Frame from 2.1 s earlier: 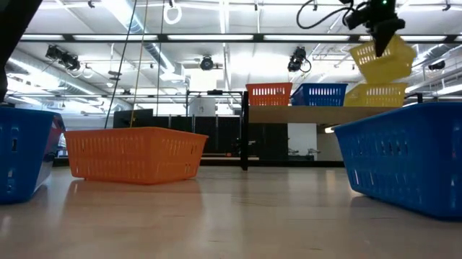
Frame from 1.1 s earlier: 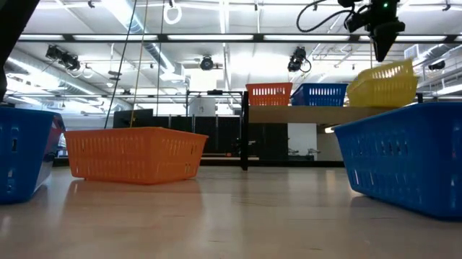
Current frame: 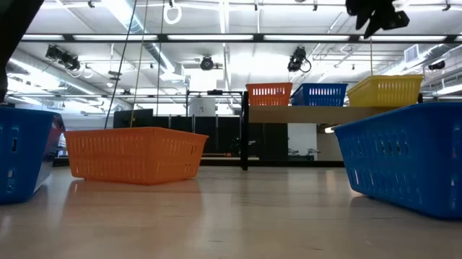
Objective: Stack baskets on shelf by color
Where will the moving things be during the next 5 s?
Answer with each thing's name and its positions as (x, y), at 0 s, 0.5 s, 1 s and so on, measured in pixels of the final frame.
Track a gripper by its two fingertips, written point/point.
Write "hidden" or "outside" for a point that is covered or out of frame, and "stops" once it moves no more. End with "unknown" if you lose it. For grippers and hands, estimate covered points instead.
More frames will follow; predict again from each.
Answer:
yellow plastic basket: (385, 91) (385, 91) (385, 91) (381, 92) (376, 93) stops
yellow plastic basket: (384, 94) (384, 94) (384, 94) (380, 95) (376, 95) stops
robot's left gripper: outside outside outside outside outside outside (265, 12)/(274, 0) outside outside outside outside
robot's right gripper: (357, 30)/(364, 38) (388, 53)/(395, 59) (400, 78)/(408, 79) (393, 81)/(401, 81) (379, 85)/(387, 86) (387, 73)/(395, 76) (407, 38)/(412, 46) (459, 8)/(454, 33) outside outside outside

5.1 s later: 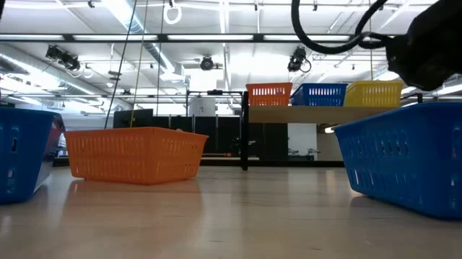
blue plastic basket: (409, 160) (385, 135) (331, 73) (295, 35) (301, 35) (309, 47) (314, 55) (313, 64) (311, 71) stops
robot's right gripper: outside outside (362, 99)/(362, 99) (313, 57)/(314, 58) (312, 54)/(312, 55) (322, 67)/(322, 68) (326, 74)/(326, 74) (325, 72)/(327, 74) stops

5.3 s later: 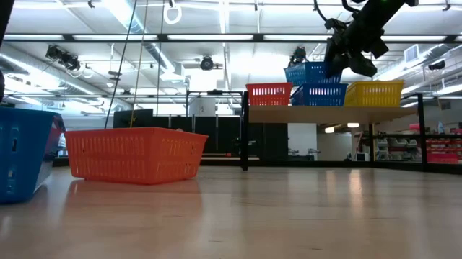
blue plastic basket: (313, 75) (311, 71) (313, 73) (316, 87) (309, 83) (308, 80) (312, 82) (315, 84) stops
robot's right gripper: (324, 71)/(327, 76) (321, 68)/(323, 74) (322, 70)/(324, 75) (322, 73)/(326, 82) (308, 54)/(312, 67) (295, 38)/(298, 52) (295, 6)/(298, 24) outside/(319, 13) (319, 38)/(324, 45) (304, 58)/(309, 62) (302, 73)/(307, 75)

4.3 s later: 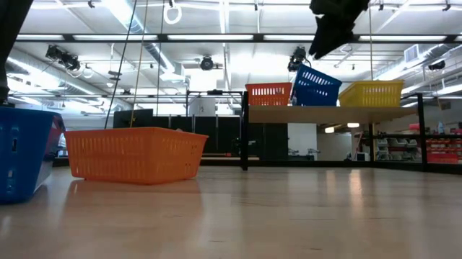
blue plastic basket: (316, 85) (316, 85) (316, 85) (322, 83) (325, 69) (327, 83) (326, 91) stops
blue plastic basket: (315, 96) (315, 96) (315, 96) (322, 95) (322, 94) (324, 96) stops
robot's right gripper: (310, 54)/(315, 58) (303, 70)/(308, 72) (304, 74)/(306, 75) (307, 72)/(307, 72) (314, 53)/(314, 53) (312, 75)/(312, 75) (313, 79)/(312, 80) (317, 74)/(316, 77) (317, 66)/(315, 68) (314, 79)/(314, 80) (318, 88)/(317, 90)

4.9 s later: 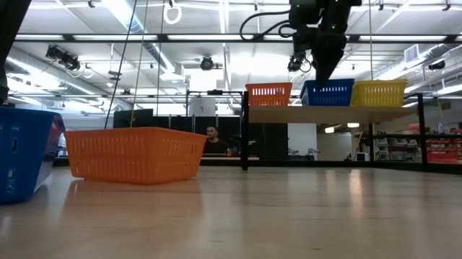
orange plastic basket: (136, 155) (136, 155) (136, 155) (136, 155) (136, 155) (136, 155) (136, 155) (136, 155) (146, 144) (202, 58) (235, 35)
robot's left gripper: outside outside outside (231, 5)/outside (209, 41)/(222, 30) (207, 87)/(228, 78) (155, 95)/(173, 93) (171, 123)/(204, 118) (176, 178)/(192, 180) (228, 65)/(228, 65) (238, 47)/(238, 47)
robot's right gripper: (318, 89)/(317, 91) (319, 87)/(316, 89) (322, 89)/(319, 90) (313, 56)/(312, 57) (323, 13)/(324, 23) outside/(352, 6) outside outside outside outside outside

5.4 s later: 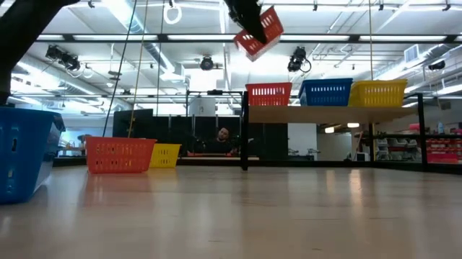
orange plastic basket: (258, 34) (262, 56) (264, 66) (267, 74) (268, 80) (269, 91) stops
robot's left gripper: (265, 42)/(265, 42) (267, 62)/(267, 62) (271, 75)/(271, 75) (269, 76)/(270, 76) (267, 74)/(269, 76) (273, 71)/(274, 72) (259, 60)/(260, 61) (208, 74)/(214, 72) (174, 104)/(181, 102) (169, 121)/(185, 118) (174, 148)/(191, 146)

